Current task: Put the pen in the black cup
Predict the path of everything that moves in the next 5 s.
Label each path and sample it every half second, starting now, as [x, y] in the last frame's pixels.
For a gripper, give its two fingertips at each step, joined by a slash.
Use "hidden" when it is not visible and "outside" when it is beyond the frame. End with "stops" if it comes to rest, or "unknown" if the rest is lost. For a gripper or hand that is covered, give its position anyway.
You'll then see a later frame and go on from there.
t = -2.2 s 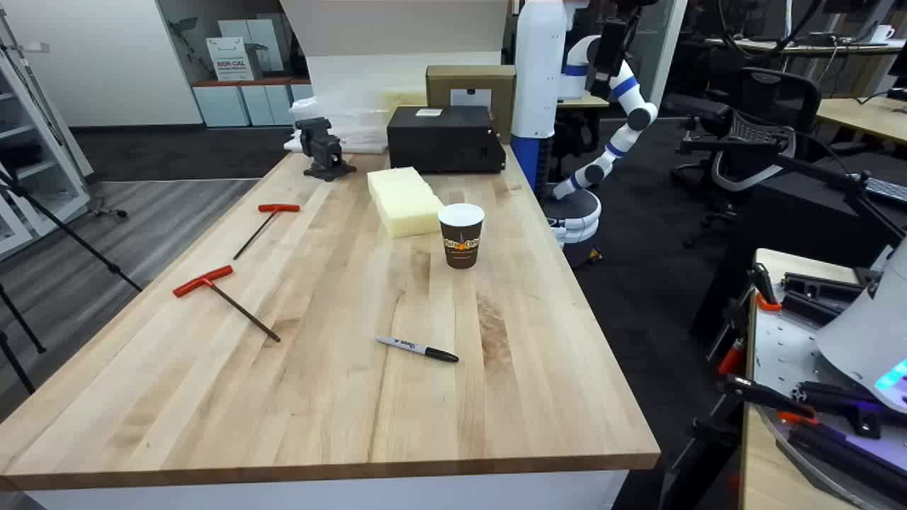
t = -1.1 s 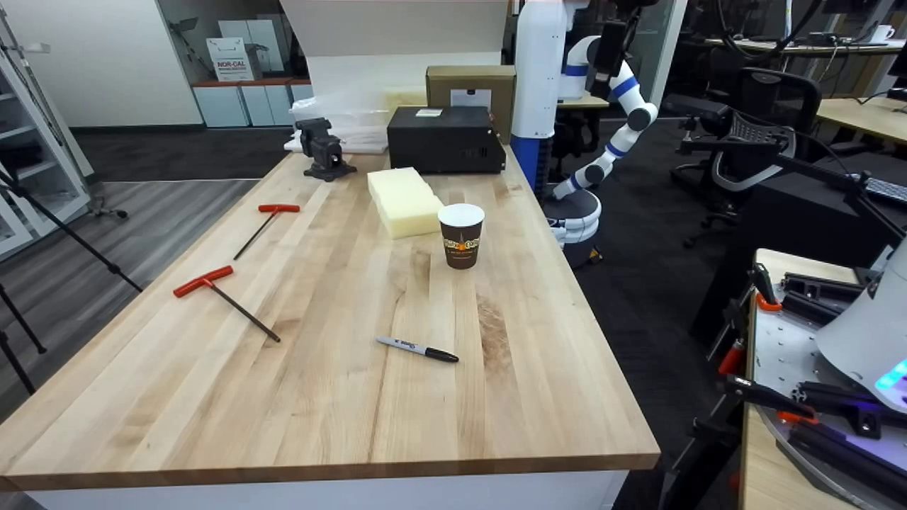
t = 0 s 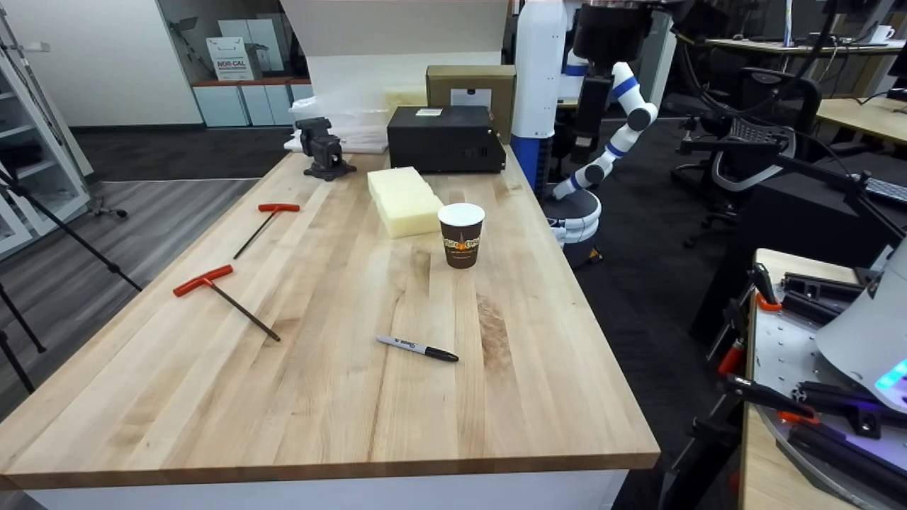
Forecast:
gripper: [584, 139]/[578, 161] [533, 162]/[526, 180] [510, 199]/[507, 218] [495, 246]/[496, 278] [467, 276]/[465, 315] [443, 280]/[433, 319] [442, 288]/[429, 328] [446, 305]/[432, 345] [443, 317]/[430, 359] [440, 327]/[429, 363] [440, 331]/[431, 366]

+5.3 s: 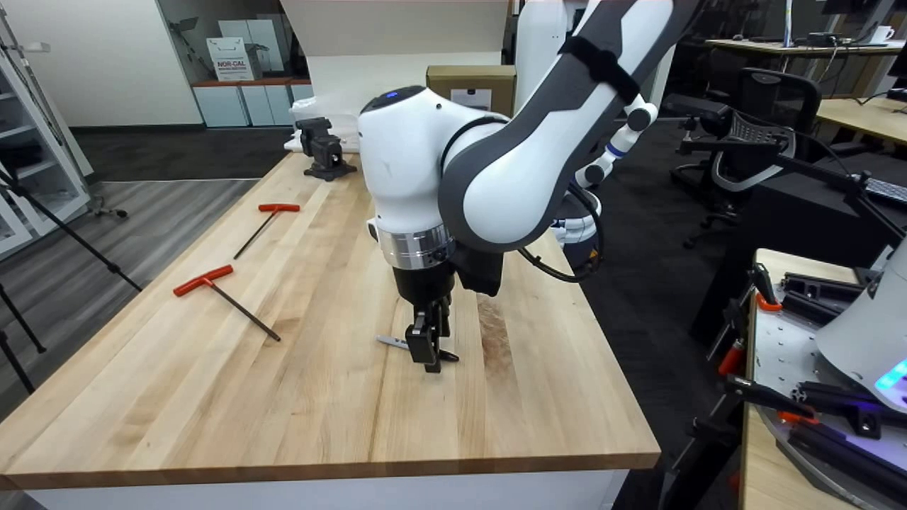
grey marker pen with black cap: [418, 348] [416, 346] [414, 343] [410, 324] [404, 292] [404, 254] [412, 217] [424, 197] [446, 187] [464, 186] [477, 189]
gripper: [442, 335]/[433, 368] [440, 348]/[437, 359] [438, 346]/[436, 353] [432, 326]/[430, 332] [426, 292]/[425, 298] [425, 250]/[423, 255] [434, 213]/[432, 217] [444, 199]/[442, 204] [466, 184]/[464, 189] [487, 185]/[486, 189] [498, 187]/[497, 192]

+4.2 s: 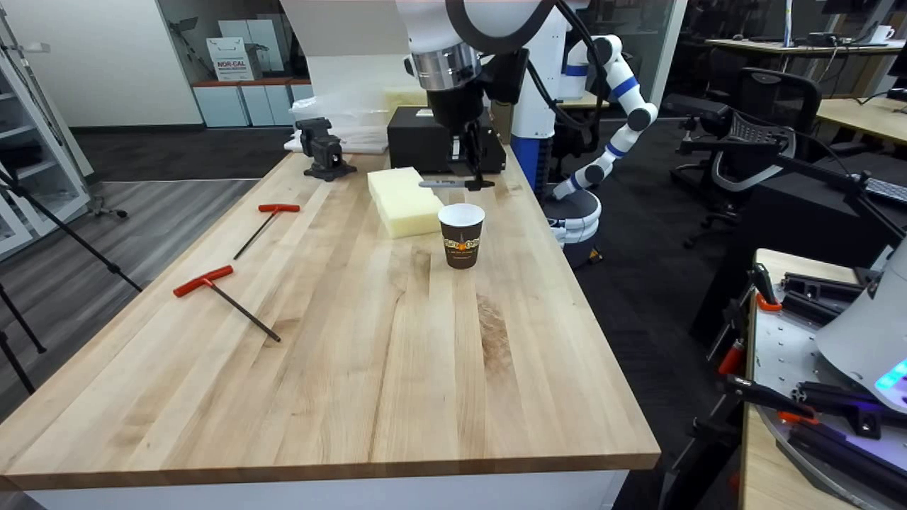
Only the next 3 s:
grey marker pen with black cap: [456, 184] [469, 187] [481, 191] [487, 198] [488, 208] [478, 218] [459, 237]
gripper: [477, 184]/[475, 188] [491, 185]/[490, 190] [501, 189]/[500, 193] [505, 194]/[504, 199] [507, 205]/[506, 210] [499, 202]/[498, 208] [455, 184]/[448, 204]

